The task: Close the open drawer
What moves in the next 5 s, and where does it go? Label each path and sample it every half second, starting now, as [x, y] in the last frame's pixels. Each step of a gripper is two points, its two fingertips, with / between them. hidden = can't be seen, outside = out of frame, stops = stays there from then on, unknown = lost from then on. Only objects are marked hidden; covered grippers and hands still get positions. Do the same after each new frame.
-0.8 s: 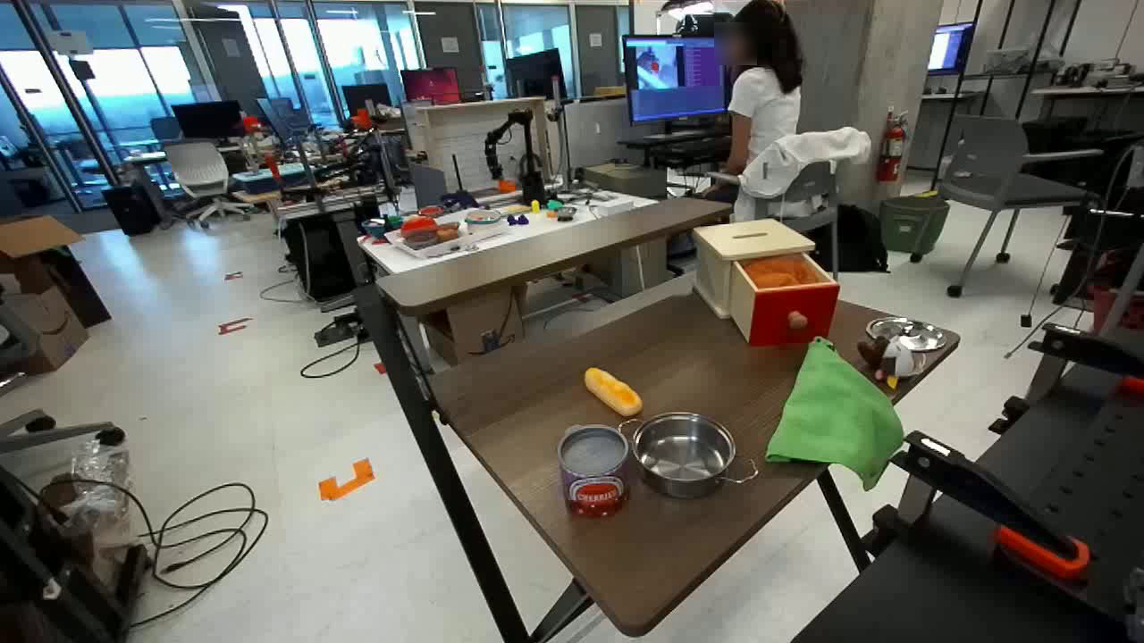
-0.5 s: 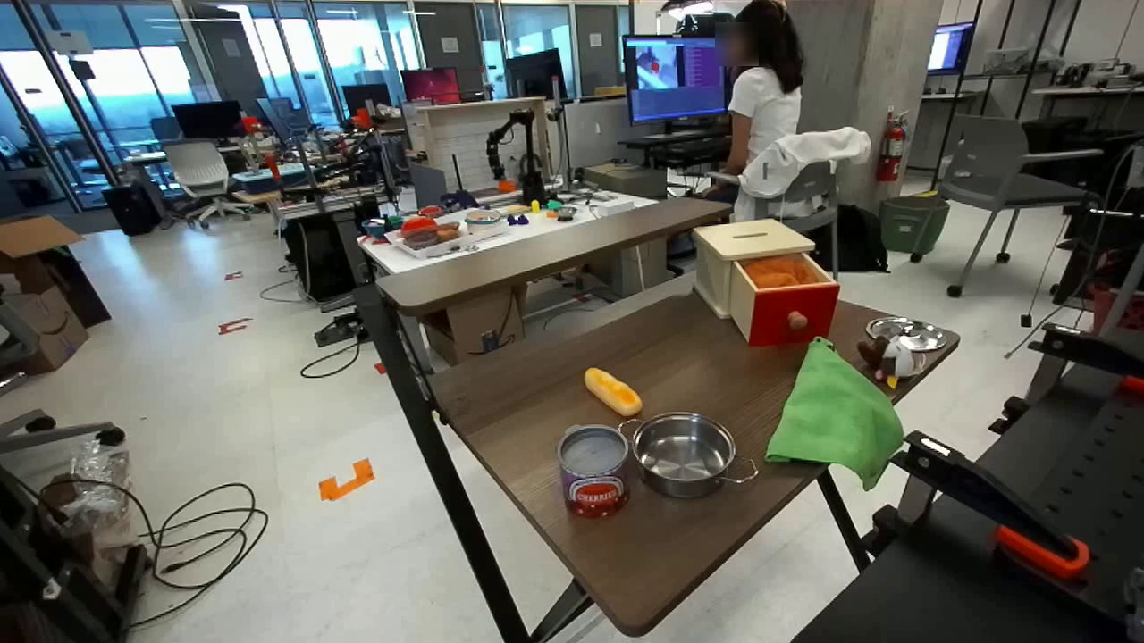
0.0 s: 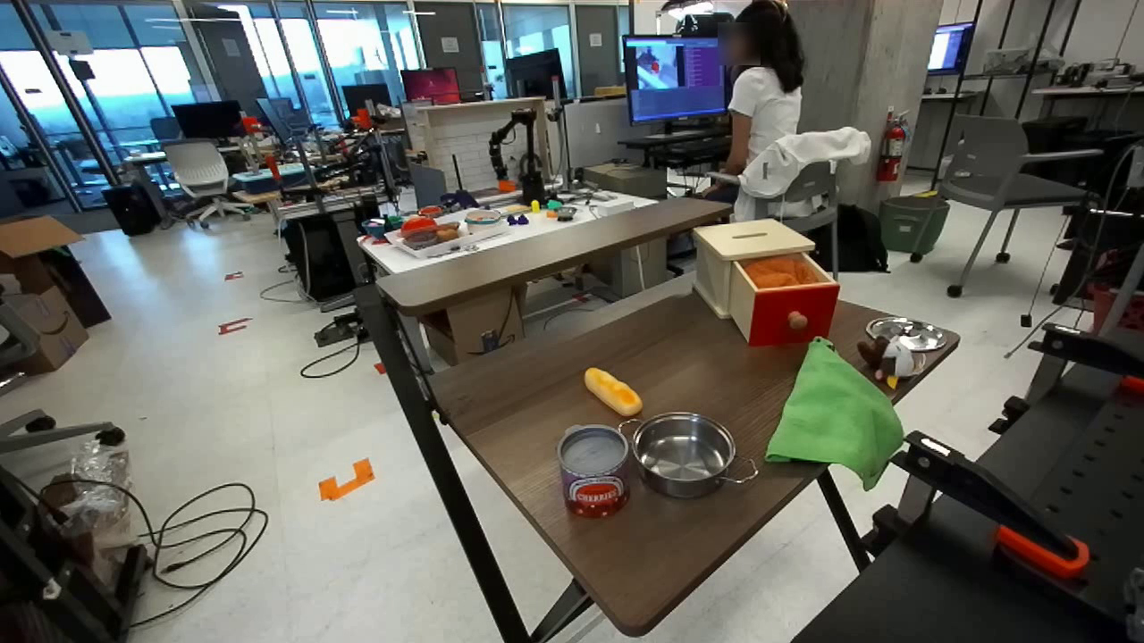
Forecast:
gripper: outside [1096, 23]/[1076, 7] [1036, 172]/[976, 200] [987, 235]/[913, 266] [907, 264]/[834, 285] [908, 266]/[836, 288] [892, 252]/[821, 274] [886, 274]/[814, 292] [879, 304]/[808, 319] [852, 304]/[783, 312] [842, 310]/[776, 314]

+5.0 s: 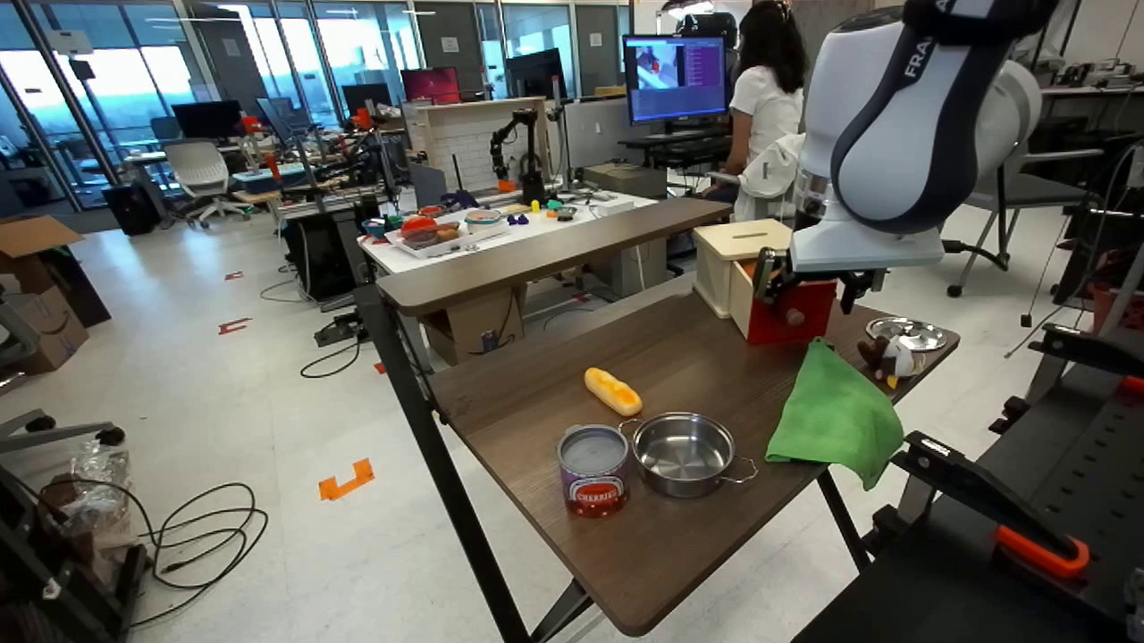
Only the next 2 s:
red-fronted wooden drawer: [779, 296] [769, 284] [761, 275] stops
gripper: [842, 310]/[776, 314] [831, 290]/[768, 292] [827, 281]/[766, 282] [822, 286]/[764, 292] [816, 280]/[759, 287]

